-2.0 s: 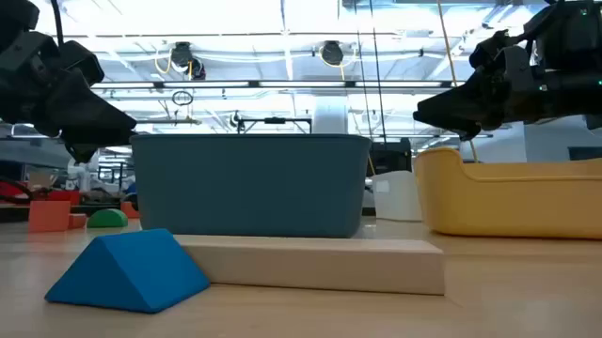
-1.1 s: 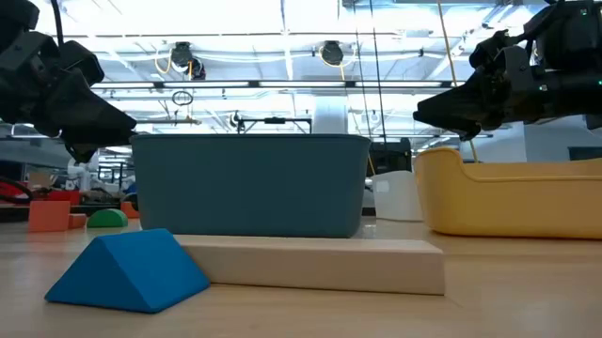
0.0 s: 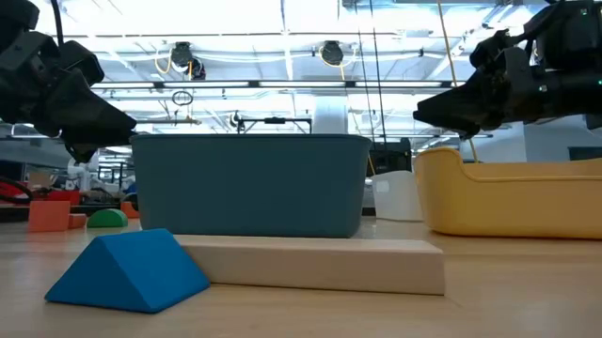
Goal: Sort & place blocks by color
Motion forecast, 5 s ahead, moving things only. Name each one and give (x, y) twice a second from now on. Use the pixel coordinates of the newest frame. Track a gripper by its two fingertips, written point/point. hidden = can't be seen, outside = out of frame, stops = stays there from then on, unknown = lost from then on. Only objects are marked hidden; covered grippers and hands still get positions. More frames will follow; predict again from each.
robot's right gripper: (421, 113)/(418, 121) (420, 116)/(416, 118) (419, 108)/(417, 121) (420, 70)/(415, 89) (388, 13)/(379, 35) outside outside outside outside outside outside

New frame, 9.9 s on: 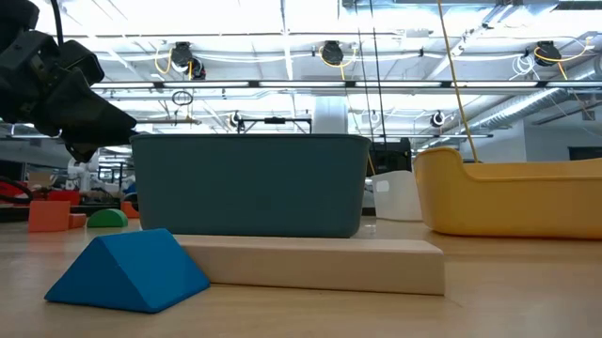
natural wood block: hidden hidden (435, 15) (435, 93) (420, 140) hidden hidden hidden hidden hidden hidden
robot's right gripper: outside outside (428, 23)/(434, 25) (434, 106)/(443, 102) (413, 150)/(421, 150) (427, 177)/(437, 177) (431, 186)/(444, 186) (402, 133)/(413, 143) outside/(430, 16) outside outside/(558, 47)

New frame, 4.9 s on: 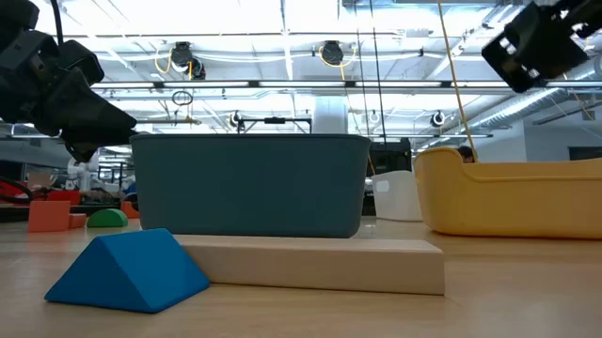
blue rectangular block: hidden hidden hidden hidden hidden hidden hidden (517, 71) (497, 160) (497, 175) hidden
robot's left gripper: (141, 137)/(135, 124) (141, 137)/(135, 124) (141, 137)/(135, 124) (141, 137)/(135, 124) (141, 137)/(135, 124) (141, 137)/(135, 124) (141, 137)/(135, 124) (141, 137)/(135, 124) (141, 137)/(135, 124) (144, 134)/(138, 122) (151, 107)/(145, 91)
robot's right gripper: outside/(536, 49) outside outside outside outside outside outside (514, 72)/(500, 82) (490, 160)/(488, 162) (488, 171)/(488, 173) (472, 167)/(476, 173)

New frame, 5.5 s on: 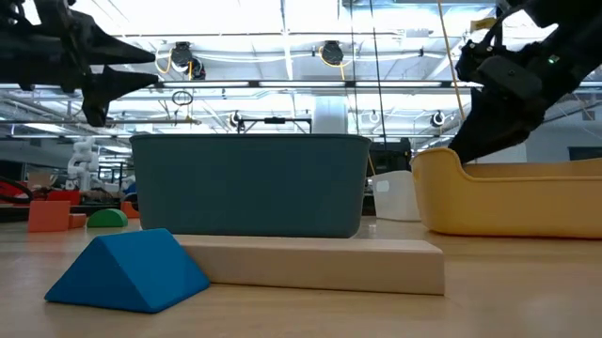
robot's left gripper: (158, 78)/(155, 59) (158, 83)/(158, 66) (155, 91)/(159, 77) (154, 92)/(159, 78) (165, 72)/(165, 54) (178, 85)/(180, 69) (125, 145)/(122, 129) (45, 181)/(47, 178) (67, 179)/(69, 175) (84, 176)/(95, 172) (134, 156)/(143, 145)
robot's right gripper: (445, 153)/(451, 161) (424, 107)/(427, 122) (423, 66)/(424, 86) (420, 54)/(419, 73) (418, 54)/(417, 71) (420, 35)/(419, 55) (418, 35)/(418, 54) (418, 35)/(418, 55) (418, 37)/(419, 56) stops

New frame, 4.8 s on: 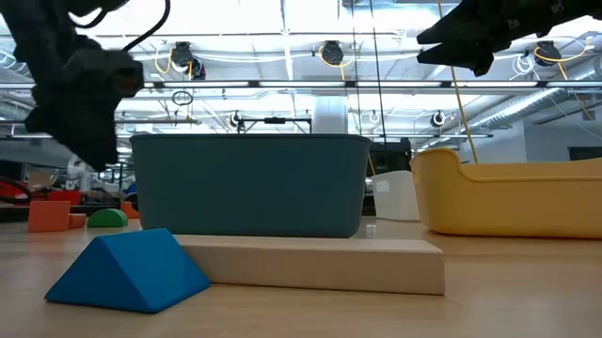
flat red block: (64, 222) (64, 222) (64, 222) (64, 222) (64, 222) (64, 222) (73, 221) (87, 221) stops
green half-round block: (107, 219) (107, 219) (107, 219) (107, 219) (107, 219) (107, 219) (112, 219) (121, 219) stops
robot's left gripper: (109, 168)/(119, 161) (141, 146)/(149, 133) (101, 170)/(116, 153) (62, 212)/(75, 214) (63, 193)/(79, 198) (57, 210)/(61, 222) (66, 221)/(70, 229) (77, 222)/(83, 225) (73, 216)/(81, 221) (95, 210)/(100, 219) (90, 229)/(95, 231)

